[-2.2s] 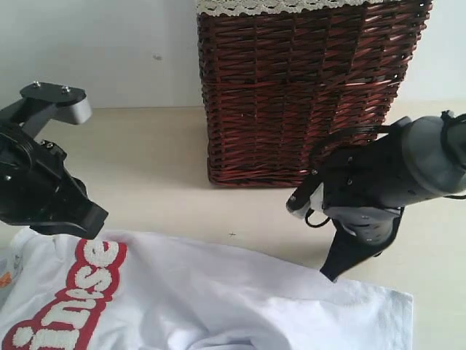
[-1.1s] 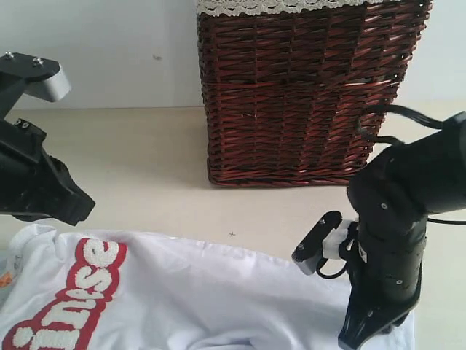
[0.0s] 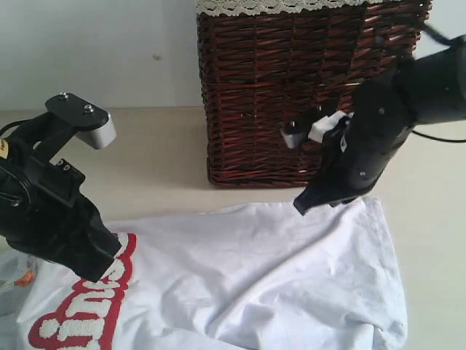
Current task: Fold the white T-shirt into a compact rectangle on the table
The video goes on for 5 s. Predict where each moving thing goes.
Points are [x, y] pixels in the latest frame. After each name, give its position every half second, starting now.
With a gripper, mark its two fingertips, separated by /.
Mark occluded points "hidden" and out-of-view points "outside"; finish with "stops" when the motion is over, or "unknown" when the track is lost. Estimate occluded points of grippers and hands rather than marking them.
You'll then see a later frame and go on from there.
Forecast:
white T-shirt with red lettering: [218, 283] [217, 283] [215, 282] [208, 280] [198, 277] [195, 276] [195, 276] [196, 276] [188, 272] [182, 270] [182, 270]
robot's left gripper: [114, 252]/[114, 253] [117, 254]/[117, 254] [116, 255]/[117, 255] [116, 255]/[117, 255] [117, 254]/[118, 255] [117, 254]/[118, 255] [118, 255]/[118, 255] [119, 255]/[119, 256] [119, 255]/[119, 256] [120, 255]/[120, 255] [123, 255]/[123, 256]
robot's right gripper: [326, 198]/[327, 197] [318, 349]/[329, 309] outside/[333, 333] [325, 314]/[326, 310] [307, 206]/[316, 184] [306, 205]/[320, 182] outside/[313, 293] [297, 253]/[297, 252] [276, 186]/[278, 181] [309, 187]/[331, 157] [294, 306]/[294, 305]

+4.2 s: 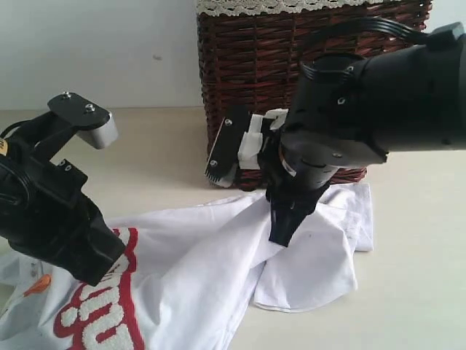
white T-shirt with red lettering: [182, 270] [182, 270] [182, 270] [188, 271] [199, 274] [214, 277] [230, 279] [232, 280] [233, 280] [228, 279] [222, 277]
robot's left gripper: [119, 255]/[119, 255] [122, 255]/[122, 256] [123, 255]/[123, 256] [122, 255]/[123, 255] [120, 261]/[120, 262] [116, 267]/[116, 268] [113, 273]/[114, 274] [102, 316]/[102, 316] outside outside [47, 291]/[48, 292]
robot's right gripper: [283, 199]/[294, 169] [300, 245]/[304, 239] [267, 299]/[268, 299] [312, 345]/[312, 344] outside [368, 348]/[368, 348] outside [365, 305]/[365, 304] [348, 270]/[348, 269] [349, 270]/[349, 270] [344, 309]/[344, 309]

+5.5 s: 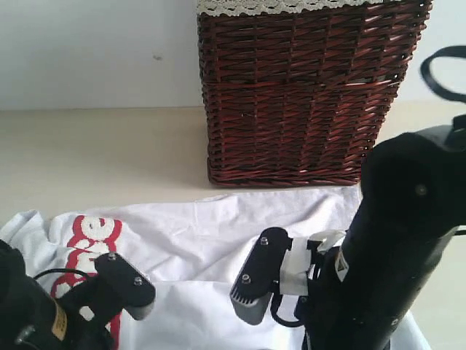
white T-shirt with red lettering: [218, 276] [218, 276] [221, 277] [222, 278] [222, 278] [222, 279] [221, 279] [220, 279] [220, 277] [222, 277] [234, 281]
robot's left gripper: outside outside outside outside [37, 320]/[38, 321] outside outside [4, 240]/[51, 231] [41, 250]/[49, 249] [55, 241]/[59, 242] [83, 324]/[85, 329]
robot's right gripper: outside outside outside outside outside [363, 262]/[363, 262] [337, 239]/[338, 239] [320, 245]/[327, 239] [313, 252]/[320, 246] stops

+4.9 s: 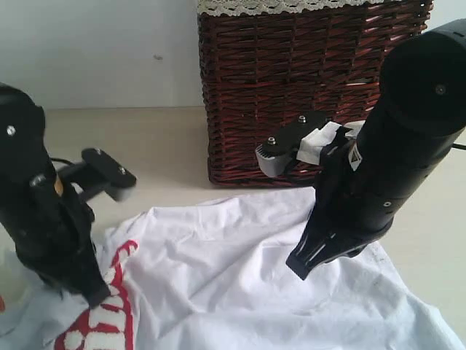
white T-shirt with red lettering: [229, 280] [254, 287] [258, 290] [258, 290] [258, 290] [258, 290] [240, 283] [222, 276] [204, 268] stops
robot's left gripper: [80, 289]/[83, 293] [67, 330]/outside [18, 236]/[63, 260] [72, 295]/[94, 298] [87, 271]/[89, 272] [84, 300]/[99, 306] [71, 206]/[77, 209] [86, 174]/[120, 214] [101, 305]/outside [102, 345]/[102, 346] outside
robot's right gripper: [315, 255]/[321, 248] [315, 255]/[322, 249] [316, 257]/[322, 250] [316, 257]/[322, 250] [316, 257]/[322, 250] [317, 257]/[323, 251] [317, 257]/[323, 251] [316, 256]/[322, 250] [316, 257]/[323, 250] [322, 264]/[322, 264] [326, 286]/[326, 286]

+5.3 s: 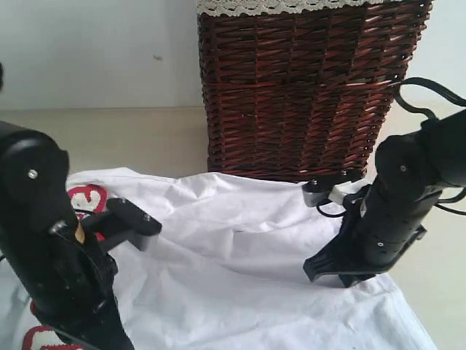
white T-shirt with red lettering: [205, 268] [215, 268] [244, 275] [251, 277] [247, 276] [233, 273] [230, 273] [232, 274] [233, 275] [233, 274] [241, 278]
robot's left gripper: outside [94, 319]/[94, 320] [95, 321]/[95, 321] [105, 311]/[105, 311] [115, 289]/[115, 290] [84, 287]/[84, 287] [66, 311]/[67, 311] [49, 202]/[103, 206] [92, 221]/[122, 225] [105, 210]/[108, 210] [150, 270]/[152, 273]
robot's right gripper: [351, 292]/[352, 292] [372, 311]/[372, 311] outside [395, 293]/[395, 293] [398, 237]/[398, 237] [367, 211]/[367, 211] [370, 171]/[370, 171] [379, 120]/[380, 120] [354, 110]/[354, 110] stops

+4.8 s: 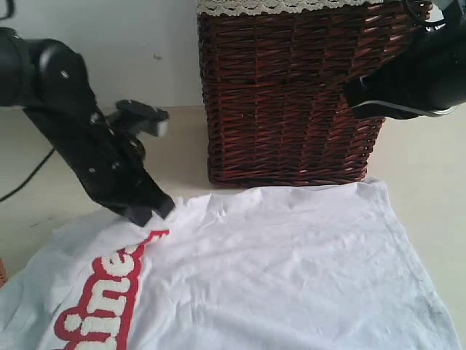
white T-shirt with red lettering: [237, 276] [246, 281] [246, 283] [243, 277] [232, 270] [236, 273] stops
robot's left gripper: [148, 223]/[150, 224] [132, 295]/[154, 333] [113, 215]/[150, 227] [137, 203]/[141, 205] [96, 121]/[100, 123] [55, 225]/[87, 242] [76, 234]/[90, 243] [114, 170]/[144, 180] [81, 183]/[117, 195] [12, 226]/[23, 229] [28, 331]/[28, 331]

